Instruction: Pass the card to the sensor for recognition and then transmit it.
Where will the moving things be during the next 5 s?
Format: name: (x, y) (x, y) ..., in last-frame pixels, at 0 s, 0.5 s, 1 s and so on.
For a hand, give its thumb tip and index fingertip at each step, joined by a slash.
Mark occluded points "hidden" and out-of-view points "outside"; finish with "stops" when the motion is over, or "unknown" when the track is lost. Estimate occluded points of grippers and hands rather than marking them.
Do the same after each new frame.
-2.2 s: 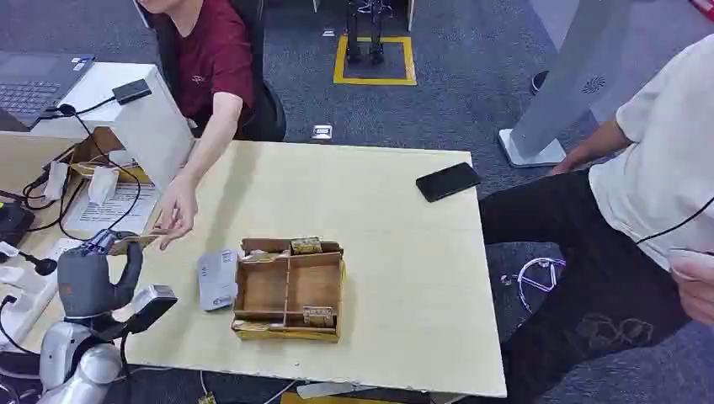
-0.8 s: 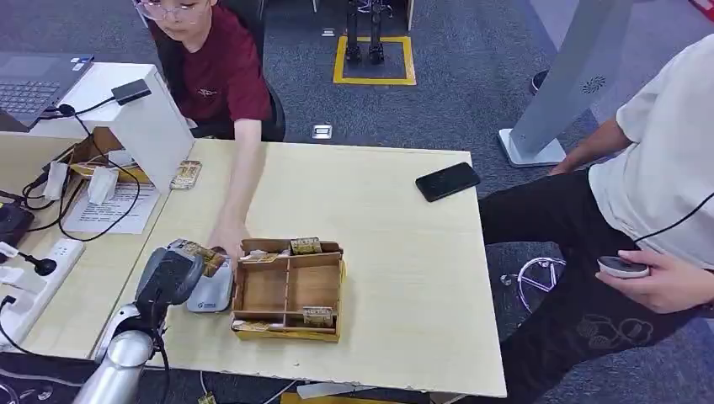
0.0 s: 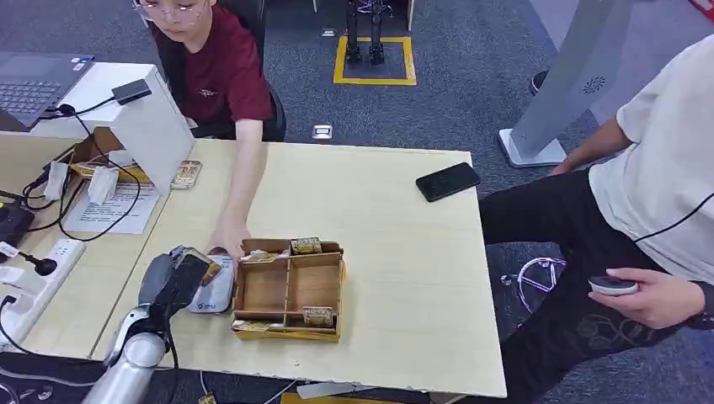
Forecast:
gold patterned card: (199, 264) (198, 267) (193, 268) (193, 269) (199, 273) (187, 254) (145, 209) (130, 194) (161, 187) (176, 167) (177, 151)
robot hand: (195, 262)/(186, 251) (193, 264)/(187, 254) (190, 268)/(185, 256) (190, 271)/(186, 258) (197, 273)/(190, 261) (185, 253)/(174, 245) (145, 211)/(130, 205) (135, 198)/(116, 190) (164, 206)/(118, 177) (213, 239)/(175, 192) (254, 274)/(241, 219)
right hand of person in red: (205, 252)/(233, 263) (205, 252)/(233, 264) (204, 253)/(234, 264) (204, 254)/(234, 265) (202, 255)/(234, 266) (201, 257)/(235, 266) (191, 233)/(203, 232) (167, 194)/(154, 188) (181, 178)/(177, 192) (186, 160)/(181, 177) (178, 150)/(172, 167)
right hand of person in white: (607, 271)/(589, 294) (601, 276)/(585, 300) (592, 285)/(579, 308) (592, 282)/(575, 304) (617, 263)/(591, 281) (632, 239)/(605, 256) (608, 230)/(588, 247) (603, 228)/(585, 248) (661, 203)/(640, 215) (656, 181)/(645, 195) (624, 172)/(622, 193)

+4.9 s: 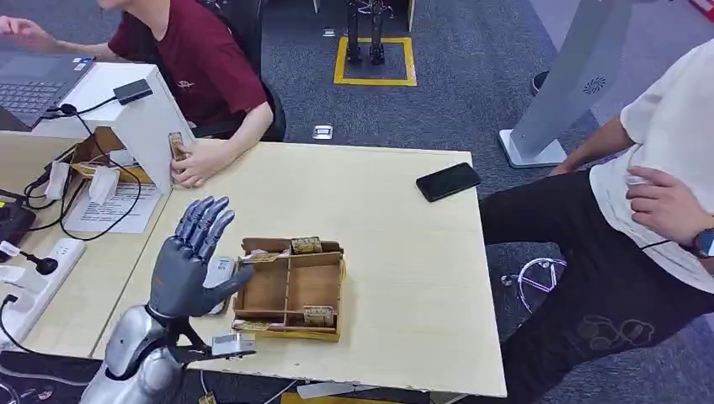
gold patterned card: (261, 257) (261, 257) (261, 257) (261, 257) (261, 257) (261, 257) (261, 257) (260, 255) (258, 253) (250, 236) (190, 178)
robot hand: (250, 269)/(232, 213) (268, 289)/(268, 236) (272, 289)/(274, 238) (268, 289)/(270, 233) (267, 279)/(261, 220) (268, 274)/(258, 216) (269, 276)/(260, 219) (264, 267)/(257, 231) (255, 255)/(250, 245) (242, 237)/(242, 228) (185, 181)/(188, 172)
right hand of person in white: (629, 170)/(627, 191) (604, 181)/(606, 202) (591, 193)/(596, 214) (596, 186)/(596, 207) (585, 187)/(588, 209) (579, 191)/(583, 212) (579, 194)/(581, 213) (579, 199)/(581, 217) (602, 188)/(601, 204) (665, 161)/(654, 177) (643, 185)/(631, 202)

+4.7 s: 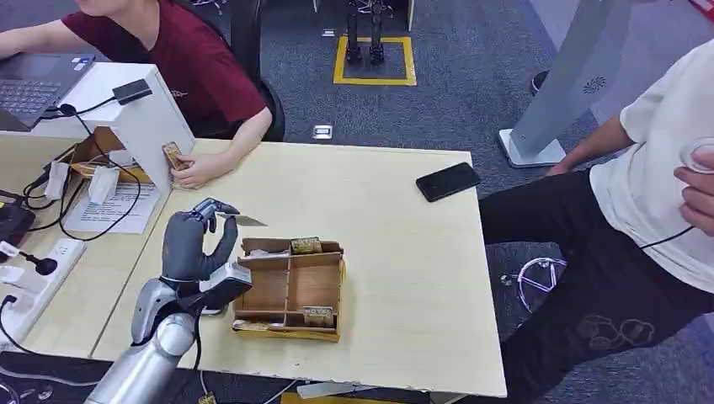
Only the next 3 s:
gold patterned card: (175, 157) (183, 165) (190, 172) (193, 181) (187, 178) stops
gold patterned card: (243, 220) (154, 151) (150, 147) (154, 160) (173, 169) (186, 175) (187, 176)
robot hand: (231, 219)/(235, 212) (155, 156)/(156, 145) (141, 147)/(139, 136) (150, 158)/(148, 147) (117, 188)/(81, 133) (98, 205)/(40, 125) outside
right hand of person in red: (178, 157)/(172, 172) (181, 162)/(174, 174) (184, 171)/(187, 183) (163, 155)/(160, 167) (177, 163)/(177, 178) (183, 169)/(186, 184) (178, 169)/(183, 184)
right hand of person in white: (693, 155)/(676, 172) (610, 205)/(601, 222) (598, 208)/(591, 224) (597, 206)/(589, 224) outside outside outside

